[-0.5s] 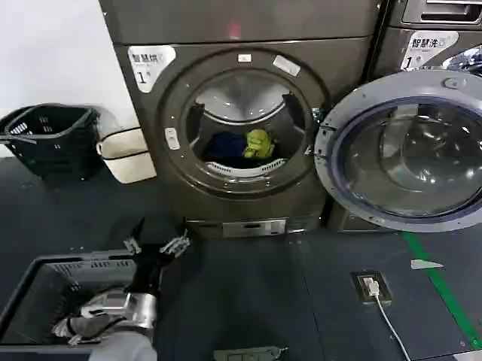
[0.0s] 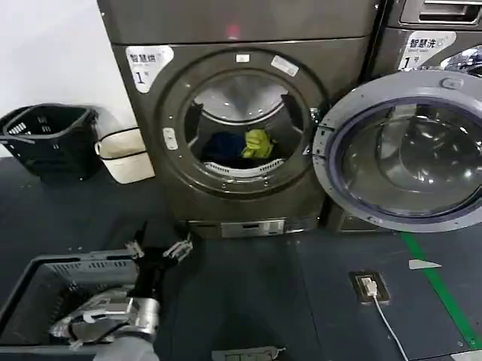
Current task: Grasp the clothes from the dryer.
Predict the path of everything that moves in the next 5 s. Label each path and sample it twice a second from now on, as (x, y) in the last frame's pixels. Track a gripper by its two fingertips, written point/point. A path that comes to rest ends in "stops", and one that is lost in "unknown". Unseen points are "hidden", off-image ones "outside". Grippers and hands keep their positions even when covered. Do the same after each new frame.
dark blue garment: (224, 147) (212, 148) (200, 149) (192, 149) (185, 149) (180, 154) (178, 161) (176, 168) (176, 178) (175, 189) (174, 200)
yellow garment: (258, 144) (245, 145) (233, 146) (225, 147) (217, 147) (213, 152) (210, 160) (208, 168) (208, 177) (208, 189) (206, 202)
black two-finger gripper: (146, 221)/(188, 221) (152, 222)/(194, 222) (157, 223)/(199, 222) (162, 223)/(205, 222) (161, 220)/(203, 219) (154, 217)/(195, 216) (143, 217)/(185, 214) (134, 217)/(175, 213) stops

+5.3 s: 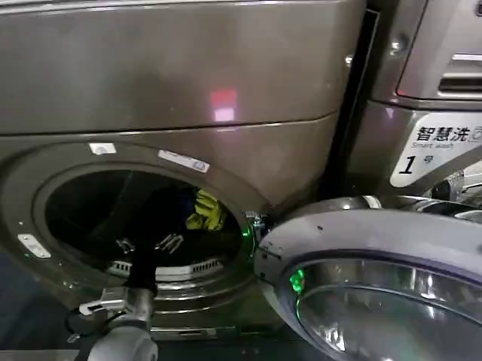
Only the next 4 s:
black two-finger gripper: (133, 217)/(175, 214) (139, 203)/(175, 201) (145, 190)/(175, 188) (152, 202)/(179, 198) (157, 211)/(181, 207) (162, 212)/(176, 210) (170, 205)/(175, 204) (169, 195)/(173, 195) (162, 190)/(167, 189)

